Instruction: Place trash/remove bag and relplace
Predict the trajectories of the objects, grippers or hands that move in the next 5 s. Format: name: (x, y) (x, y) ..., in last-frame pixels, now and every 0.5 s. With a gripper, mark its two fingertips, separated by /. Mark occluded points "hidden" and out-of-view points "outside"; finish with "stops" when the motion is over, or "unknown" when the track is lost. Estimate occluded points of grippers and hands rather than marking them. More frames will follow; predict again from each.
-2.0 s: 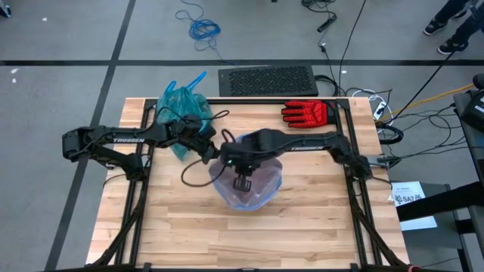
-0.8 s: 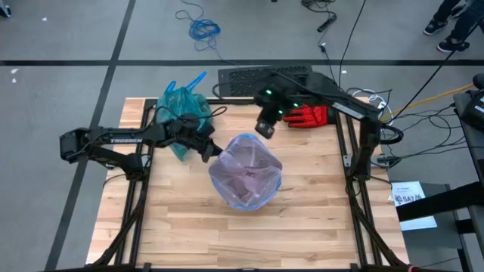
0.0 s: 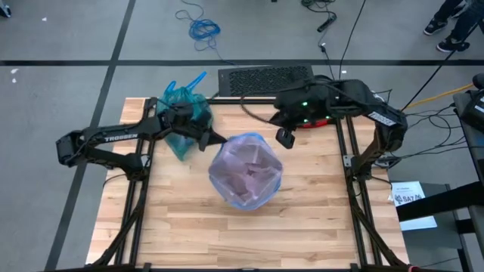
robot's left gripper: (227, 143)/(227, 143) (221, 145)/(222, 145) (222, 146)/(222, 146) (222, 146)/(222, 146) (222, 145)/(222, 145) (222, 142)/(222, 142) (221, 142)/(221, 142) (218, 149)/(218, 149) (221, 143)/(223, 146) (219, 139)/(221, 143) (221, 134)/(223, 138)
robot's right gripper: (270, 123)/(270, 123) (254, 140)/(254, 140) (254, 131)/(255, 130) (255, 134)/(257, 131) (258, 133)/(258, 133) (254, 138)/(257, 133) (255, 136)/(256, 135) (256, 136)/(256, 136) (257, 136)/(257, 136) (262, 143)/(262, 143) (260, 141)/(260, 141)

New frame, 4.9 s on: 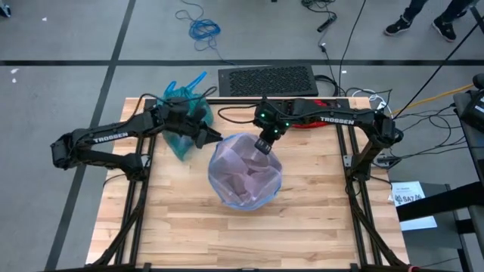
robot's left gripper: (221, 136)/(223, 140) (225, 143)/(227, 145) (228, 147)/(228, 147) (225, 153)/(226, 153) (222, 137)/(222, 138) (214, 134)/(214, 134) (212, 138)/(212, 139) (208, 140)/(207, 140) (197, 172)/(197, 172) (211, 186)/(211, 186) (215, 194)/(215, 194)
robot's right gripper: (260, 142)/(260, 142) (261, 137)/(261, 137) (264, 146)/(264, 146) (264, 151)/(264, 151) (268, 143)/(268, 143) (268, 175)/(268, 175) (256, 199)/(256, 199) (255, 209)/(255, 209) (251, 200)/(251, 200) (248, 195)/(248, 195) (248, 194)/(248, 194)

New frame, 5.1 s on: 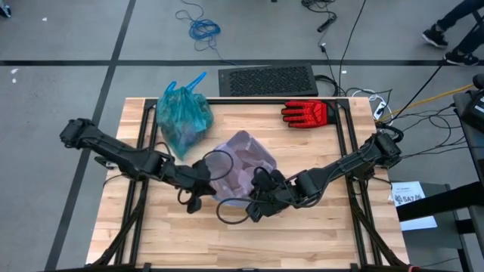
robot's left gripper: (216, 194)/(216, 194) (217, 195)/(217, 195) (217, 194)/(217, 194) (203, 183)/(203, 183) (207, 161)/(207, 161) (218, 149)/(218, 149) (216, 140)/(216, 140) (209, 147)/(209, 147) (215, 168)/(215, 168) (223, 163)/(223, 163) (214, 148)/(214, 148)
robot's right gripper: (248, 194)/(248, 194) (253, 193)/(253, 193) (252, 196)/(252, 196) (265, 174)/(265, 174) (278, 140)/(278, 140) (266, 175)/(266, 175) (275, 167)/(275, 167) (276, 172)/(276, 172) (280, 186)/(280, 186) (275, 174)/(275, 174) (275, 157)/(275, 157)

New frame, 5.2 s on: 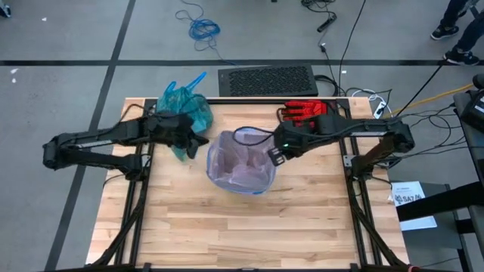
robot's left gripper: (209, 142)/(209, 142) (196, 125)/(196, 125) (205, 111)/(205, 111) (191, 123)/(191, 123) (196, 141)/(196, 141) (193, 150)/(193, 150) stops
robot's right gripper: (281, 153)/(281, 153) (291, 144)/(291, 144) (301, 140)/(301, 140) (318, 131)/(318, 131) (305, 141)/(305, 141) (305, 144)/(305, 144) (306, 144)/(306, 144) (306, 153)/(306, 153) stops

